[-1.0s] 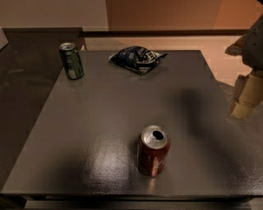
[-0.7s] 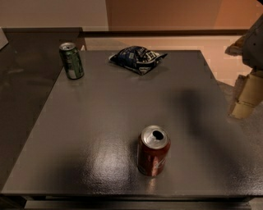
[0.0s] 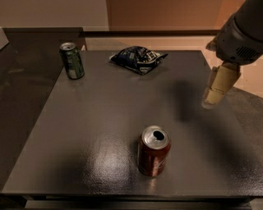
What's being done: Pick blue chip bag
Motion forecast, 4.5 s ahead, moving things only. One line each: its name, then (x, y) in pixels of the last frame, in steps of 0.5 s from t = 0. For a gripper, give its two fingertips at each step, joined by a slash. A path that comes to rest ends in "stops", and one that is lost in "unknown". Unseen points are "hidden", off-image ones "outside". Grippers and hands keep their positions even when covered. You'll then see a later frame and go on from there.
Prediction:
blue chip bag: (138, 59) (138, 59) (138, 59) (138, 59) (138, 59) (137, 59) (137, 58) (138, 56) (139, 54) (142, 45)
robot gripper: (207, 107)/(206, 94) (184, 95)/(184, 83) (164, 86)/(165, 75) (150, 79)/(152, 69) (141, 74)/(143, 64) (137, 72)/(139, 62) (136, 69)/(138, 61) (137, 64)/(139, 59) (142, 57)/(142, 54) (146, 48)/(146, 45)

